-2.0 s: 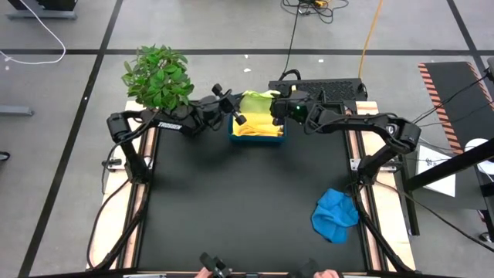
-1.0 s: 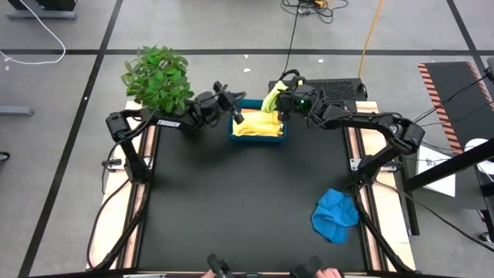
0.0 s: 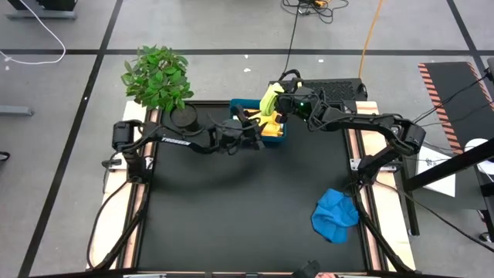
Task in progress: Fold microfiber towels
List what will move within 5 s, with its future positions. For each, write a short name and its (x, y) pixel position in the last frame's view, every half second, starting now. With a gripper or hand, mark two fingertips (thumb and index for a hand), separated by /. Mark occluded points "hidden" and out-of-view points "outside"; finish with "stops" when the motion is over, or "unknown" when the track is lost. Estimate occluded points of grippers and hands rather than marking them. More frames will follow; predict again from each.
lime green microfiber towel: (271, 100) (269, 103) (269, 103) (269, 102) (267, 102) (263, 101) (262, 101) (262, 106) (261, 114) (261, 119) (261, 121)
left gripper: (261, 112)/(267, 124) (263, 110)/(271, 121) (265, 112)/(272, 122) (266, 113)/(270, 119) (265, 109)/(267, 112) (262, 99)/(263, 101) (260, 96)/(262, 98) (259, 102)/(261, 104) (255, 114)/(256, 116) (252, 122)/(252, 124) (252, 125)/(252, 128)
right gripper: (276, 91)/(276, 93) (275, 93)/(275, 96) (275, 93)/(275, 96) (275, 94)/(275, 96) (274, 95)/(274, 97) (273, 95)/(273, 97) (271, 95)/(271, 97) (270, 99)/(270, 102) (270, 110)/(270, 112) (272, 115)/(272, 122) (275, 116)/(275, 131)
hand on the left: outside outside outside outside outside (219, 275)/(209, 271) (216, 272)/(202, 267) (213, 270)/(198, 266) outside outside outside

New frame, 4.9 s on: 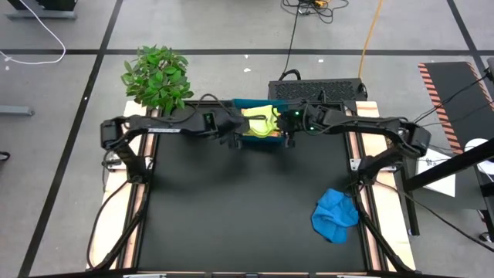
left gripper: (250, 125)/(250, 127) (260, 123)/(261, 128) (269, 122)/(271, 129) (269, 122)/(270, 128) (264, 122)/(264, 124) (259, 124)/(259, 126) (259, 121)/(259, 124) (254, 125)/(254, 127) (237, 142)/(237, 144) (225, 154)/(225, 156) (225, 155)/(225, 158)
right gripper: (273, 113)/(274, 129) (282, 126)/(281, 138) (289, 138)/(288, 146) (289, 138)/(289, 147) (289, 138)/(289, 148) (289, 138)/(289, 148) (289, 137)/(288, 145) (282, 129)/(280, 138) (268, 118)/(267, 127) (263, 112)/(261, 120) (262, 112)/(261, 117)

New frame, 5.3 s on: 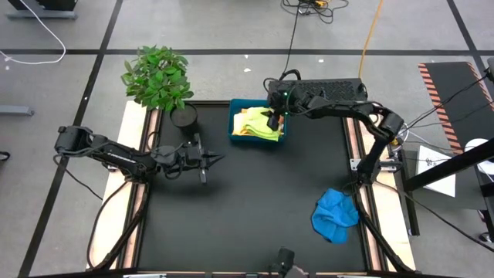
blue microfiber towel: (334, 215) (334, 215) (334, 215) (334, 215) (334, 215) (334, 215) (333, 214) (327, 212) (303, 205) (279, 197) (273, 186)
left gripper: (225, 155)/(225, 158) (225, 155)/(225, 158) (225, 155)/(225, 158) (225, 155)/(225, 158) (225, 160)/(225, 161) (225, 162)/(225, 163) (225, 163)/(225, 165) (225, 164)/(225, 166) (225, 164)/(225, 166) (225, 164)/(225, 166) (233, 168)/(233, 173)
right gripper: (262, 112)/(261, 114) (252, 120)/(251, 128) (253, 127)/(252, 130) (262, 120)/(261, 128) (290, 152)/(290, 162) (301, 170)/(302, 178) (307, 182)/(309, 187) (309, 191)/(312, 194) (299, 187)/(301, 189) (289, 182)/(289, 185) (285, 172)/(285, 175)

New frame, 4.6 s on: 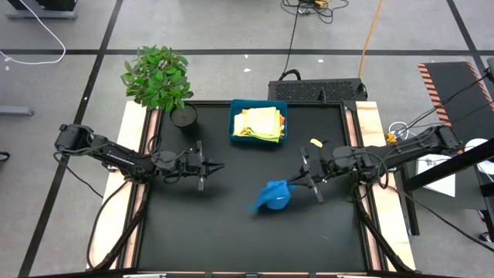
blue microfiber towel: (274, 195) (273, 184) (271, 173) (270, 164) (270, 163) (270, 163) (271, 162) (268, 166) (264, 173) (261, 184) (261, 198)
left gripper: (225, 164)/(225, 166) (235, 169)/(235, 175) (244, 174)/(245, 183) (253, 177)/(254, 189) (256, 174)/(259, 186) (258, 170)/(263, 180) (261, 169)/(264, 175) (257, 171)/(258, 173) (246, 169)/(246, 172) (237, 170)/(237, 173) (231, 176)/(231, 178)
right gripper: (287, 181)/(287, 184) (284, 170)/(284, 172) (281, 159)/(281, 161) (278, 150)/(278, 152) (278, 148)/(278, 150) (278, 148)/(278, 150) (278, 147)/(278, 150) (279, 151)/(279, 154) (281, 163)/(281, 165) (283, 174)/(283, 176) (284, 184)/(285, 187)

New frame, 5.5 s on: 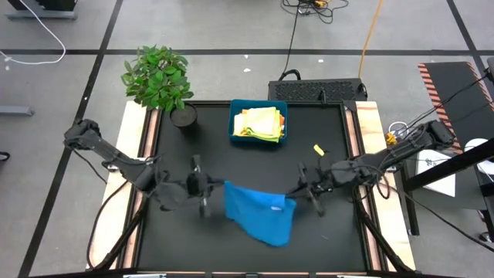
blue microfiber towel: (261, 213) (266, 192) (266, 188) (266, 187) (266, 187) (266, 187) (266, 187) (266, 187) (266, 188) stops
left gripper: (225, 181)/(225, 183) (239, 170)/(239, 172) (249, 166)/(249, 168) (248, 163)/(248, 165) (248, 163)/(248, 165) (248, 163)/(248, 165) (248, 163)/(248, 165) (246, 162)/(246, 164) (242, 161)/(242, 163) (238, 162)/(238, 164) (237, 173)/(237, 175)
right gripper: (286, 195)/(286, 197) (288, 174)/(288, 176) (291, 164)/(291, 167) (295, 159)/(293, 167) (295, 166)/(295, 175) (294, 166)/(293, 173) (291, 167)/(291, 170) (292, 167)/(292, 169) (296, 168)/(296, 170) (300, 170)/(300, 172) (297, 185)/(297, 188)

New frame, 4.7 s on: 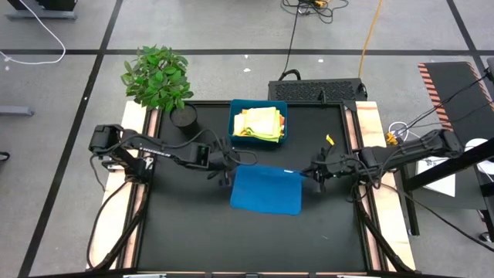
left gripper: (238, 164)/(238, 166) (237, 179)/(237, 181) (237, 193)/(237, 195) (240, 196)/(239, 201) (245, 187)/(245, 194) (247, 191)/(247, 194) (244, 193)/(243, 199) (242, 188)/(240, 195) (245, 200)/(244, 205) (246, 205)/(242, 214) (247, 208)/(241, 219)
right gripper: (299, 172)/(299, 175) (296, 194)/(296, 196) (296, 201)/(296, 203) (295, 201)/(295, 206) (292, 189)/(293, 196) (291, 174)/(292, 180) (288, 170)/(289, 176) (286, 185)/(286, 191) (286, 177)/(286, 183) (284, 169)/(284, 174) (282, 169)/(282, 175)

